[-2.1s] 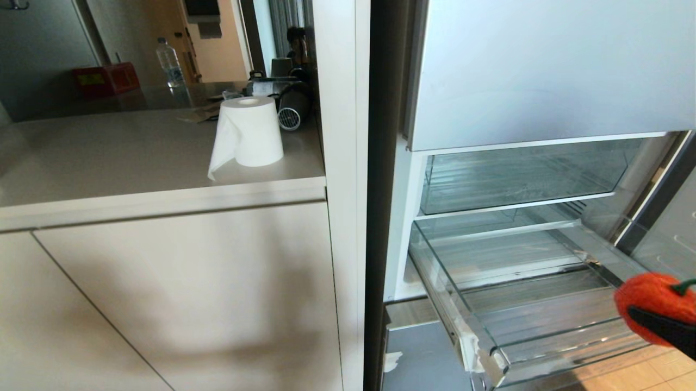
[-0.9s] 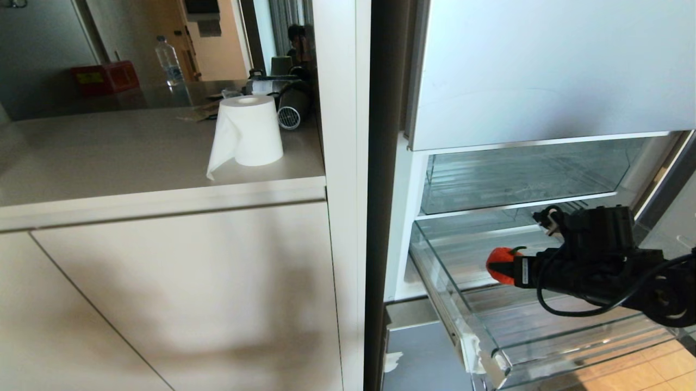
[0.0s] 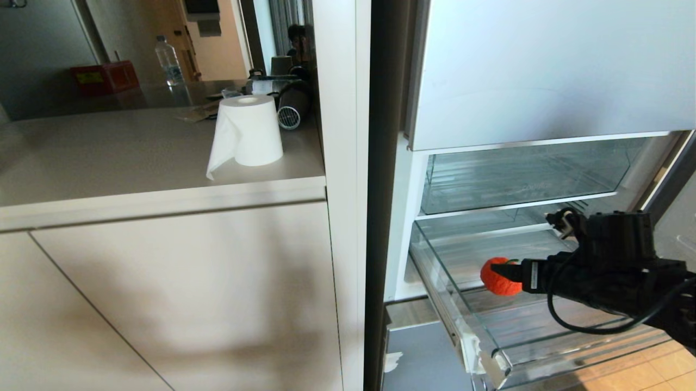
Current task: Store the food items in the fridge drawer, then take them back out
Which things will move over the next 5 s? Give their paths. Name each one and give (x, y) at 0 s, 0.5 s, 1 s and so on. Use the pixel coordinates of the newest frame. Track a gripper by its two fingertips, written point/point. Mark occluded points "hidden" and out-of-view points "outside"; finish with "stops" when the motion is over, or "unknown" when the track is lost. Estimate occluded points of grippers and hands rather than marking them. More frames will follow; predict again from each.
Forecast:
small orange pumpkin: (501, 276) (501, 276) (501, 276) (501, 276) (493, 266) (487, 261) (487, 261) (487, 261) (485, 260) (451, 257) (381, 252)
clear plastic fridge drawer: (552, 298) (552, 298) (552, 298) (552, 298) (543, 289) (537, 283) (537, 283) (537, 283) (535, 283) (496, 278) (416, 268)
silver fridge door: (670, 239) (670, 239) (670, 239) (670, 239) (670, 239) (670, 239) (670, 239) (670, 239) (669, 239) (647, 235) (603, 226)
right black gripper: (490, 267)/(522, 258) (575, 289)/(608, 289) (626, 302)/(659, 307) (614, 390)/(642, 390) (595, 387)/(623, 382) outside outside outside outside outside outside

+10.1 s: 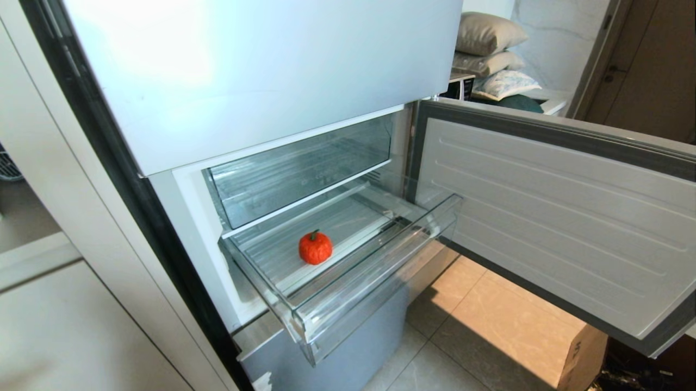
small orange pumpkin: (315, 248) (315, 248) (315, 248) (315, 248) (315, 248) (321, 247) (380, 250) (462, 255) (503, 265) stops
red pomegranate: hidden hidden (683, 338) hidden hidden hidden hidden hidden hidden (679, 344) (619, 252)
clear plastic fridge drawer: (340, 260) (340, 260) (340, 260) (340, 260) (340, 260) (347, 260) (414, 266) (508, 276) (553, 289) stops
silver fridge door: (561, 217) (561, 217) (561, 217) (561, 217) (561, 217) (566, 219) (603, 227) (652, 237) (677, 261) stops
right black gripper: outside outside (663, 323)/(692, 314) outside outside outside outside outside outside (656, 336)/(686, 326) (588, 241)/(621, 236)

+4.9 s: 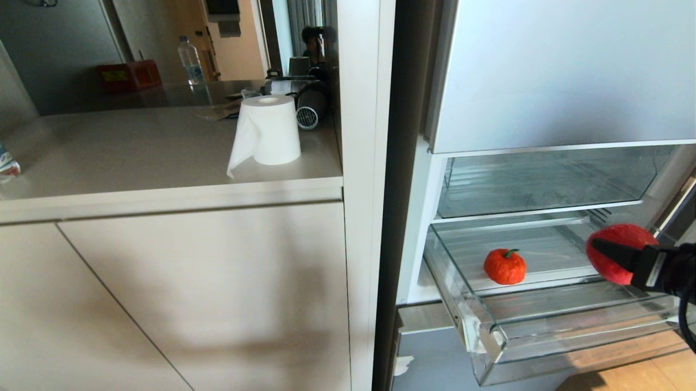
small orange pumpkin: (505, 266) (505, 266) (505, 266) (505, 266) (505, 266) (505, 266) (498, 258) (474, 230) (460, 213) stops
red pomegranate: (623, 254) (590, 241) (571, 250) (545, 263) (551, 266) (553, 267) (556, 257) (538, 217) (520, 191) stops
clear plastic fridge drawer: (555, 290) (555, 290) (555, 290) (555, 290) (555, 290) (555, 290) (550, 282) (532, 252) (522, 234) stops
right black gripper: (592, 242)/(624, 238) (564, 230)/(597, 227) (551, 237)/(583, 233) (571, 235)/(605, 233) (672, 289)/(684, 286) (662, 381)/(683, 380) (613, 360)/(650, 360) (588, 325)/(627, 328) (598, 319)/(639, 331) outside outside

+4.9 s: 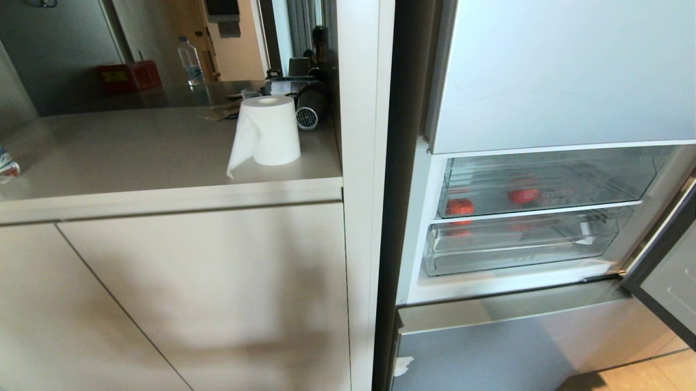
small orange pumpkin: (460, 213) (458, 213) (387, 208) (309, 213) (251, 217) stops
red pomegranate: (523, 192) (521, 192) (441, 181) (362, 179) (306, 179) stops
clear plastic fridge drawer: (522, 234) (520, 234) (434, 223) (349, 224) (287, 226) stops
silver fridge door: (677, 262) (675, 262) (627, 230) (579, 217) (544, 210) (544, 210) (544, 210) (544, 210) (544, 210) (545, 212) (546, 226)

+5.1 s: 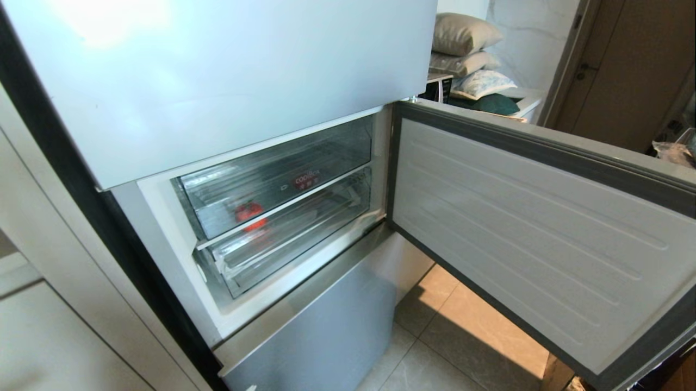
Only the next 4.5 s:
silver fridge door: (546, 230) (542, 250) (527, 260) (505, 266) (478, 269) (396, 265) (293, 245) (276, 226) stops
right black gripper: outside outside outside outside (498, 218)/(508, 214) (412, 211)/(420, 207) (388, 220)/(395, 216) (424, 230)/(431, 226) outside outside

